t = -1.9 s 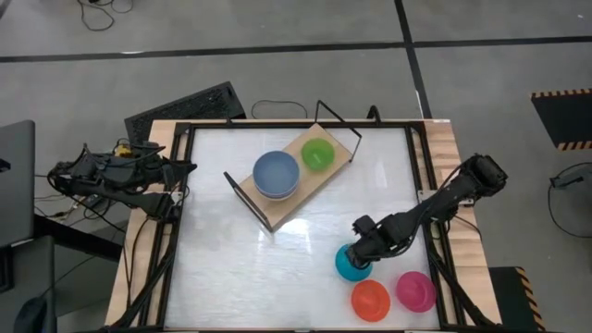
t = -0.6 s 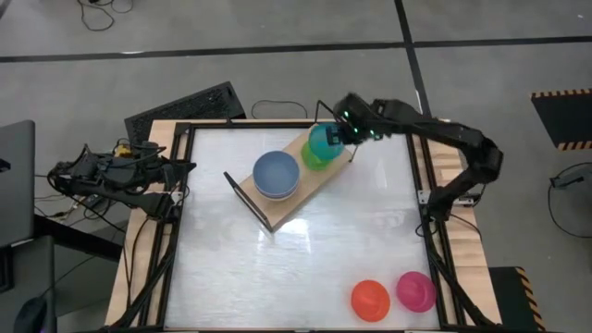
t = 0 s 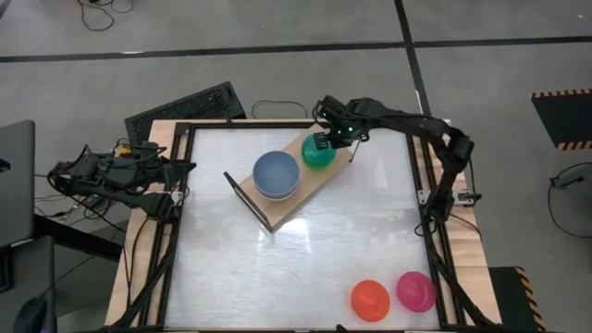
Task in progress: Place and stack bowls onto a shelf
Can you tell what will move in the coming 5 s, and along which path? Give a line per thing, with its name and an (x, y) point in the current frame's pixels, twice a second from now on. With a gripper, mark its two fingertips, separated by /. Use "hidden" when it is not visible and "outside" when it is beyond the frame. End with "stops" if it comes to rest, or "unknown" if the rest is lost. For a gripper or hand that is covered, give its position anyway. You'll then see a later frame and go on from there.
pink plastic bowl: (415, 291) (415, 291) (415, 291) (415, 291) (415, 291) (415, 291) (415, 291) (415, 291) (415, 291) (414, 288) (399, 258)
orange plastic bowl: (370, 301) (370, 301) (370, 301) (370, 301) (370, 301) (370, 301) (370, 301) (370, 301) (368, 302) (359, 308) (357, 309)
robot's right gripper: (332, 148)/(333, 148) (332, 145)/(335, 145) (330, 137)/(336, 136) (331, 146)/(331, 146) (327, 132)/(327, 132) (322, 133)/(322, 133) (344, 193)/(347, 191) (393, 280)/(407, 277) (399, 287)/(413, 286) (390, 284)/(402, 284) (387, 264)/(388, 264)

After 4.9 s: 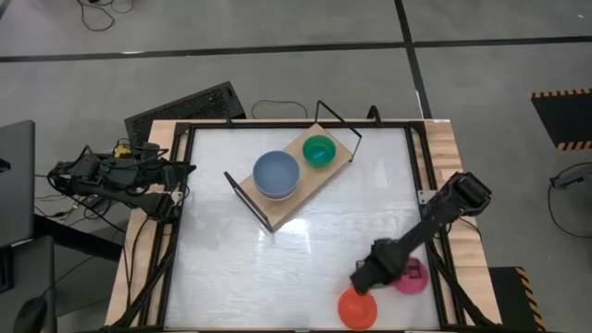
pink plastic bowl: (409, 276) (359, 187) (327, 138) (321, 140) (322, 143) stops
robot's right gripper: (391, 273)/(391, 273) (347, 199)/(347, 199) (330, 154)/(330, 154) (329, 158)/(329, 157) (328, 156)/(328, 155) (327, 157)/(327, 153) (325, 157)/(326, 147) (345, 241)/(350, 231) (362, 290)/(371, 281) (363, 292)/(370, 283) (366, 289)/(368, 286)

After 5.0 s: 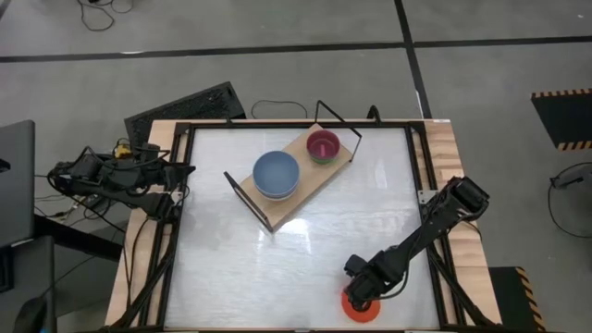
orange plastic bowl: (361, 302) (333, 240) (328, 157) (319, 139) (323, 141) stops
robot's left gripper: (189, 165)/(195, 168) (189, 165)/(195, 168) (188, 163)/(195, 165) (188, 163)/(195, 166) (189, 164)/(195, 167) (189, 164)/(195, 167) (192, 163)/(197, 166) (191, 163)/(196, 168) (196, 161)/(194, 175) (183, 165)/(178, 178) (220, 193)/(214, 206)
robot's right gripper: (366, 289)/(368, 286) (348, 235)/(348, 235) (342, 150)/(342, 150) (331, 148)/(332, 148) (336, 149)/(337, 150) (334, 148)/(338, 150) (330, 138)/(337, 138) (351, 171)/(354, 164) (360, 182)/(359, 175) (375, 186)/(373, 180) (382, 194)/(380, 188)

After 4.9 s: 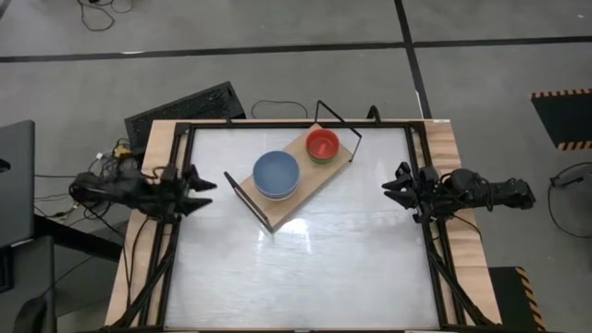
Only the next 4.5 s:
robot's left gripper: (216, 186)/(211, 199) (228, 212)/(220, 225) (231, 208)/(228, 222) stops
robot's right gripper: (384, 192)/(381, 185) (372, 205)/(370, 198) stops

